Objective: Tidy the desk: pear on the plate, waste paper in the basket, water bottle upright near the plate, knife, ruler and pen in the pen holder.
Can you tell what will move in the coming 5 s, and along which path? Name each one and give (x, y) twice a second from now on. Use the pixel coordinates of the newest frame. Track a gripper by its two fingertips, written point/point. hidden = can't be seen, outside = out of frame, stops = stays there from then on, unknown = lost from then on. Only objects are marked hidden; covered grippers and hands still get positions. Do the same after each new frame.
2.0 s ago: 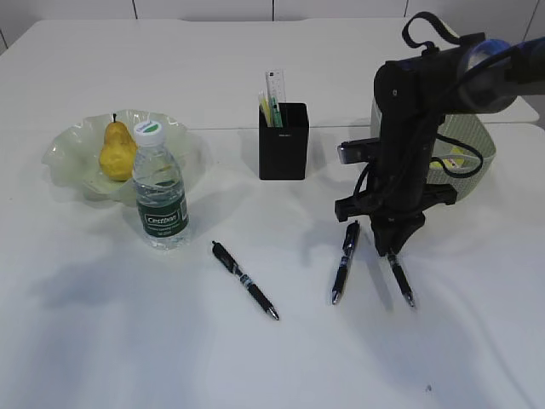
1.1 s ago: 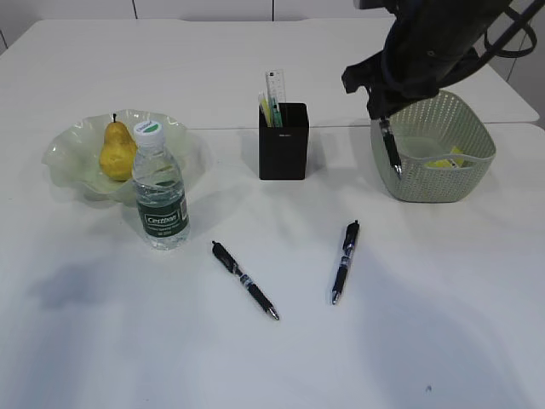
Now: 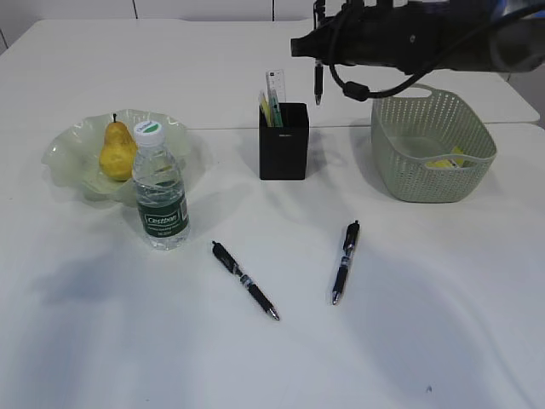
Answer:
black retractable pen: (318, 51) (282, 71) (282, 95) (287, 126) stops
robot's right gripper: (314, 42)/(322, 40) (279, 64)/(286, 62) (278, 82)/(285, 80) (272, 85)/(291, 82) (276, 88)/(296, 84) (306, 75)/(329, 70) (343, 107)/(371, 107) (330, 187)/(359, 188) (348, 209)/(376, 213) (339, 229)/(366, 236) (341, 224)/(368, 231)

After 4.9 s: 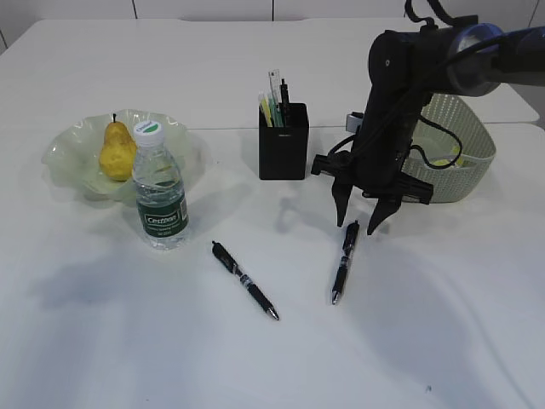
black retractable pen: (345, 262) (345, 262) (345, 262) (345, 262) (346, 262) (352, 244) (361, 214) (347, 186) (329, 158) (312, 131) (301, 91)
robot's right gripper: (339, 225)/(366, 232) (338, 229)/(364, 236) (336, 230)/(362, 237) (337, 237)/(361, 244) (346, 240)/(355, 243) (347, 232)/(356, 234) (354, 184)/(363, 184) (328, 170)/(337, 168) (348, 183)/(357, 181) (307, 104)/(315, 103) (303, 67)/(311, 65)

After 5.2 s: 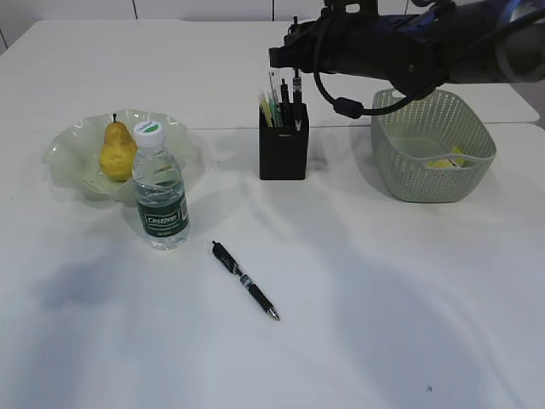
black retractable pen: (297, 74) (284, 66) (288, 92) (288, 125) (288, 126) (288, 126) (288, 126) hidden hidden hidden hidden
robot's right gripper: (291, 45)/(299, 43) (276, 32)/(283, 30) (283, 62)/(290, 60) (272, 80)/(292, 73) (288, 60)/(311, 53) (324, 42)/(351, 34) (296, 113)/(322, 103) (275, 168)/(300, 157) (226, 216)/(252, 203) (226, 256)/(249, 242) (230, 277)/(252, 265)

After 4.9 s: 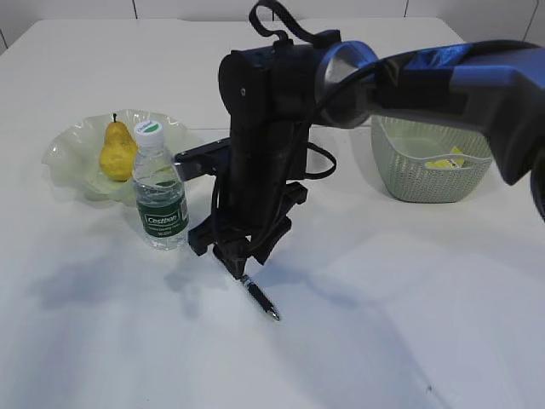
black retractable pen: (245, 279) (245, 279) (245, 279) (245, 279) (245, 279) (245, 280) (244, 282) (242, 259) (277, 243) (322, 232) (341, 172)
robot's right gripper: (230, 275)/(251, 262) (226, 279)/(247, 267) (228, 274)/(248, 262) (228, 278)/(249, 266) (227, 283)/(248, 271) (225, 289)/(246, 277) (232, 286)/(239, 282) (232, 274)/(238, 271) (290, 226)/(296, 224) (373, 278)/(378, 275) (324, 176)/(330, 174)

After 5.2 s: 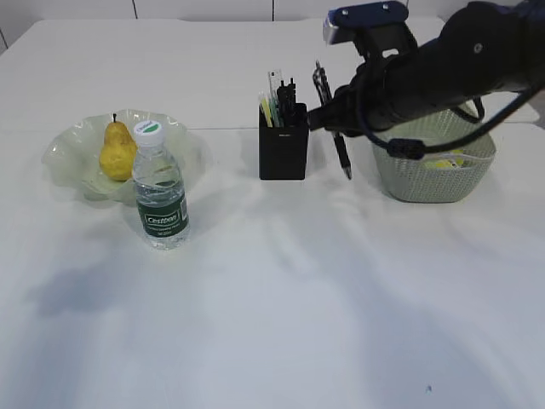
black retractable pen: (333, 119) (303, 51) (297, 66) (298, 78) (299, 89) (299, 104) (299, 119) (299, 126) stops
robot's right gripper: (329, 123)/(335, 121) (300, 52)/(306, 51) (294, 67)/(299, 66) (293, 82)/(298, 82) (293, 88)/(298, 87) (291, 105)/(298, 104) (284, 109)/(305, 109) (289, 105)/(311, 104) (347, 83)/(374, 80) (439, 111)/(471, 102) (539, 179)/outside

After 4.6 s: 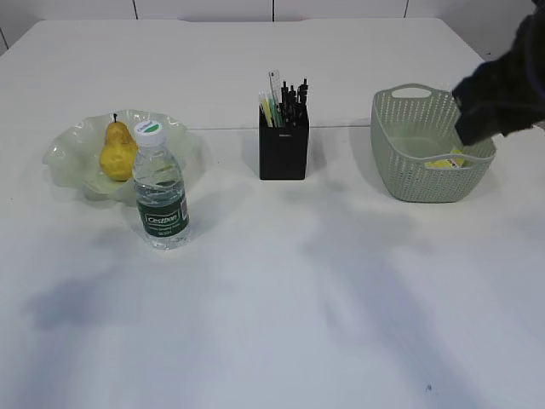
robot's right gripper: (464, 135)/(497, 126) outside outside outside stops

